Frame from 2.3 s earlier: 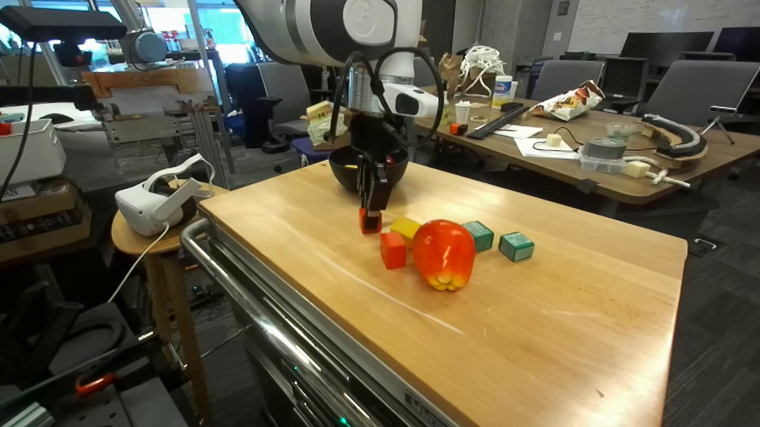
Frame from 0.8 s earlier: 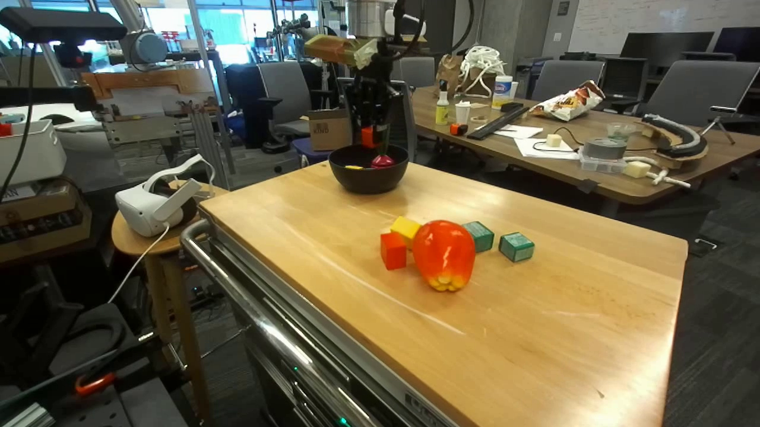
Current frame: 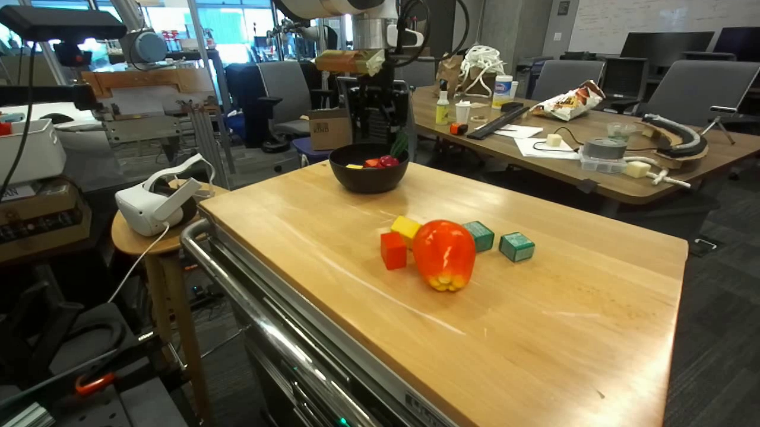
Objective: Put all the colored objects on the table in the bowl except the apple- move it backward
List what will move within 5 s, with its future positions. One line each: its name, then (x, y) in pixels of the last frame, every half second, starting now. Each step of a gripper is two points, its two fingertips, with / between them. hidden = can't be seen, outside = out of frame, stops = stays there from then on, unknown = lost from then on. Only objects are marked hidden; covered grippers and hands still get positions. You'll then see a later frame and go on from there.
green block: (476, 236) (476, 236) (476, 236) (476, 236) (476, 236) (473, 224) (467, 205) (462, 185) (400, 121) (366, 125) (358, 137)
gripper: (391, 144)/(367, 139) (452, 119)/(416, 113) (492, 189)/(453, 175) (500, 196)/(459, 183) (496, 224)/(459, 206) (475, 247)/(447, 224) (461, 246)/(448, 233) (461, 222)/(448, 210) (397, 132)/(382, 125) (372, 135)/(357, 129) (359, 149)/(342, 142)

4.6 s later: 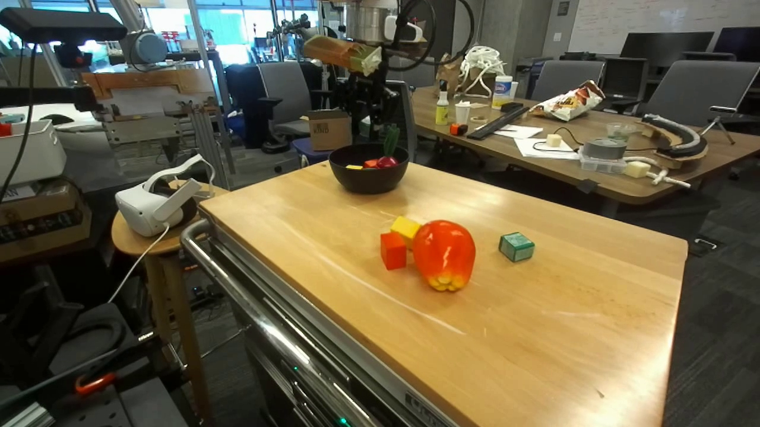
green block: (361, 128) (357, 139) (353, 151) (349, 161) stops
green block: (515, 246) (515, 246) (515, 246) (515, 246) (515, 246) (515, 246) (516, 246) (514, 243) (479, 195) (398, 141) (379, 140)
gripper: (373, 141)/(357, 135) (360, 148)/(341, 139) (456, 129)/(416, 116) (534, 173)/(490, 153) (532, 187)/(488, 167) (547, 231)/(501, 204) (536, 265)/(496, 237) (526, 261)/(507, 248) (486, 211)/(471, 199) (406, 143)/(390, 136) (380, 148)/(365, 142)

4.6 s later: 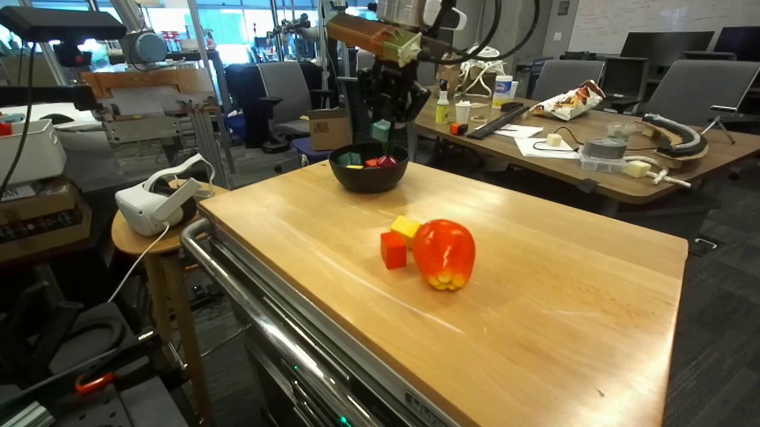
green block: (382, 130) (378, 143) (374, 155) (372, 164) stops
yellow block: (405, 230) (405, 230) (405, 230) (405, 230) (405, 230) (405, 230) (397, 214) (373, 154) (361, 111) (378, 146) (385, 153)
gripper: (393, 141)/(377, 134) (383, 153)/(365, 146) (430, 165)/(392, 147) (457, 181)/(413, 162) (446, 214)/(403, 192) (432, 245)/(393, 223) (414, 248)/(394, 235) (392, 169)/(371, 160) (370, 119)/(352, 115) (387, 156)/(368, 150) (407, 132)/(371, 122)

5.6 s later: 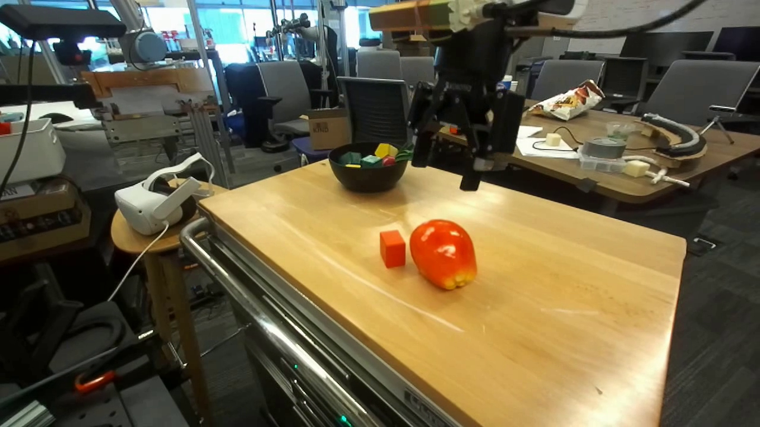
red block: (393, 249) (393, 249) (393, 249) (393, 249) (393, 249) (393, 249) (393, 228) (393, 187) (393, 147) (363, 94) (375, 132)
gripper: (468, 194)/(421, 172) (451, 213)/(411, 186) (426, 214)/(392, 183) (415, 227)/(384, 196) (399, 241)/(372, 210) (384, 255)/(362, 223) (399, 265)/(380, 236) (400, 264)/(391, 249) (414, 176)/(400, 167) (377, 97)/(361, 96) (388, 137)/(372, 136)

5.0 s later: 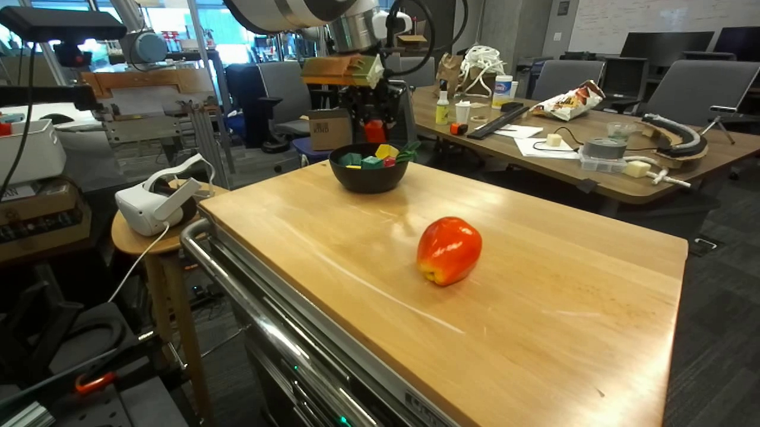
red block: (375, 132) (365, 153) (362, 160) stops
red apple: (450, 250) (450, 250) (450, 250) (450, 250) (450, 250) (447, 250) (458, 238) (481, 193) (517, 154) (559, 159) (580, 202)
gripper: (388, 137)/(372, 136) (414, 128)/(381, 128) (497, 112)/(436, 125) (486, 153)/(427, 160) (475, 213)/(418, 209) (467, 262)/(416, 249) (462, 264)/(426, 249) (488, 206)/(459, 196) (521, 161)/(495, 155) (558, 176)/(539, 168) (574, 225)/(560, 210)

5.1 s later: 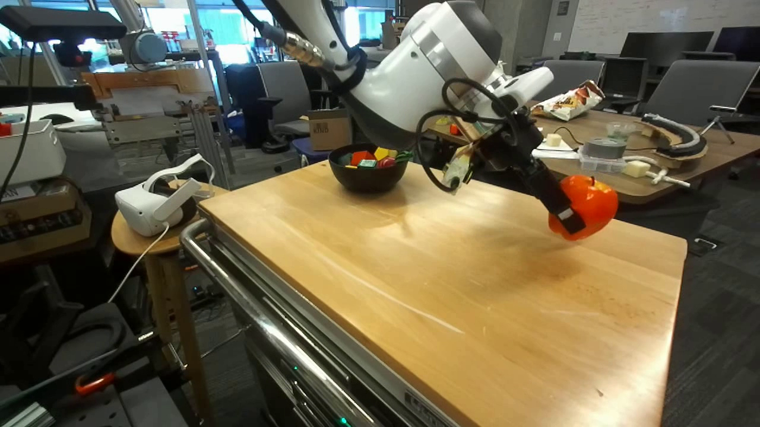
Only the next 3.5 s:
red apple: (583, 208) (590, 206) (585, 200) (578, 200) (570, 200) (565, 200) stops
gripper: (576, 229)/(563, 214) (583, 228)/(572, 213) (579, 222)/(568, 209) (573, 225)/(563, 213) (562, 218)/(550, 203) (561, 220)/(547, 205) (577, 196)/(557, 180) (581, 115)/(543, 112)

